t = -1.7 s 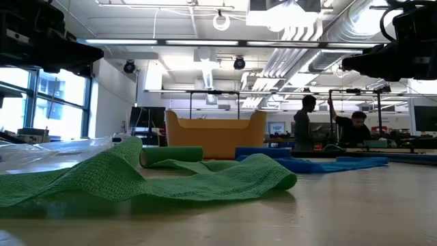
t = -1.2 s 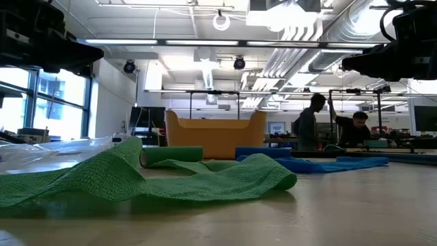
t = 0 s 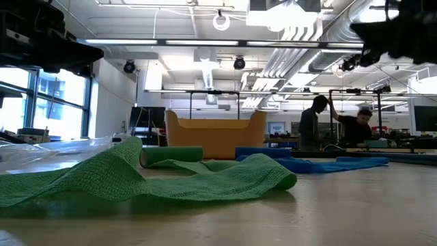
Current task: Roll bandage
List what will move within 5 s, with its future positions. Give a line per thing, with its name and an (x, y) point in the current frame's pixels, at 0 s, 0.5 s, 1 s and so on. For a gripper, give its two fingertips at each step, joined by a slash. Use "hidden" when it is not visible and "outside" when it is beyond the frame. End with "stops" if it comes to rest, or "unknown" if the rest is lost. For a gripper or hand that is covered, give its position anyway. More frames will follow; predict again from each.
blue bandage: (300, 161) (300, 161) (300, 161) (300, 161) (299, 161) (290, 160) (286, 160) (270, 120) (266, 81) (279, 57) (278, 52)
robot's left gripper: (103, 54)/(103, 54) (103, 54)/(103, 54) (103, 54)/(103, 54) (103, 54)/(103, 54) (103, 54)/(103, 54) (103, 54)/(103, 54) (103, 54)/(103, 54) (103, 54)/(103, 54) (103, 54)/(103, 54) (110, 44)/(110, 44) outside
robot's right gripper: (353, 20)/(353, 20) (331, 35)/(331, 36) (312, 114)/(315, 126) (283, 132)/(293, 147) (273, 139)/(284, 155) (264, 149)/(274, 161) (266, 155)/(267, 155) (259, 103)/(259, 103) outside outside outside

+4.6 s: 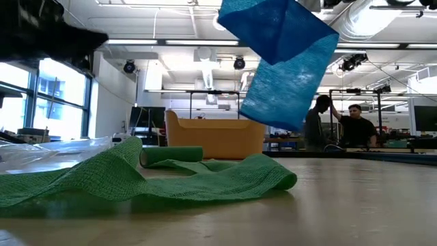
blue bandage: (282, 52) (277, 52) (282, 53) (284, 61) (285, 64) (286, 67) (286, 69) (283, 72) (275, 62) (264, 47) (258, 39)
robot's left gripper: (108, 33)/(108, 33) outside outside outside outside outside outside outside outside outside outside
robot's right gripper: outside outside outside outside outside outside outside (302, 1)/(302, 1) (310, 14)/(306, 23) (306, 74)/(303, 77) (285, 69)/(285, 68)

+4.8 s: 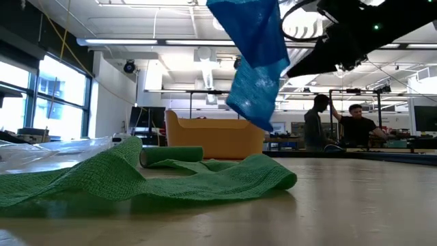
blue bandage: (254, 42) (264, 33) (265, 22) (264, 13) (259, 14) (240, 20) (249, 19) (285, 32) (326, 93) (319, 62) (325, 70)
robot's left gripper: outside outside outside outside outside outside (179, 14)/(179, 14) (216, 12)/(216, 12) (235, 74)/(235, 74) (236, 95)/(237, 95) (239, 93)/(239, 93)
robot's right gripper: (287, 73)/(289, 72) (294, 85)/(294, 85) (283, 113)/(282, 112) (277, 60)/(271, 71) (261, 58)/(261, 58) outside outside outside (363, 65)/(343, 53) outside outside

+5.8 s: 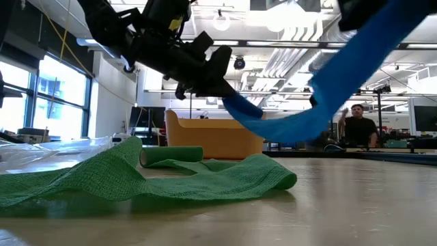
blue bandage: (335, 83) (293, 148) (297, 156) (300, 157) (308, 161) (315, 161) (322, 159) (320, 149) (312, 134) (304, 119) (302, 110)
robot's left gripper: (234, 93)/(234, 93) (237, 100)/(237, 100) (240, 103)/(240, 103) (240, 103)/(240, 103) (236, 104)/(236, 104) (232, 106)/(232, 106) (233, 105)/(233, 105) (244, 72)/(244, 72) (263, 16)/(263, 16) (263, 13)/(263, 13) (265, 4)/(265, 4)
robot's right gripper: (385, 23)/(342, 33) (390, 138)/(354, 123) (412, 126)/(374, 130) (297, 153)/(296, 155) (418, 188)/(417, 189) outside outside (379, 57)/(379, 57) (340, 13)/(332, 23) (321, 12)/(314, 25) outside/(310, 8)

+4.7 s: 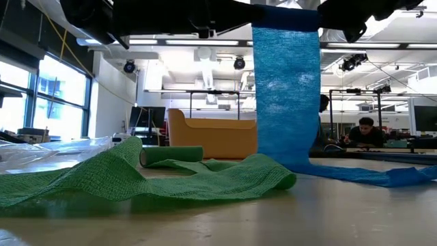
blue bandage: (300, 113) (303, 108) (304, 111) (299, 107) (302, 100) (305, 100) (304, 100) (298, 96) (297, 94) (301, 94) (302, 92)
robot's left gripper: (264, 10)/(264, 10) (265, 4)/(265, 3) (262, 24)/(261, 8) (262, 2)/(262, 0) outside outside outside outside outside outside outside
robot's right gripper: (318, 9)/(313, 21) (309, 4)/(306, 12) (311, 14)/(310, 13) (314, 3)/(309, 9) outside outside outside outside outside outside outside

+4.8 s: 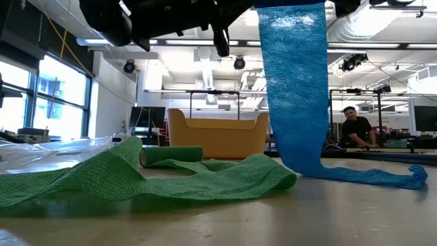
blue bandage: (304, 94) (304, 92) (306, 91) (302, 88) (302, 85) (303, 82) (303, 78) (304, 80) (307, 82) (312, 83) (310, 86)

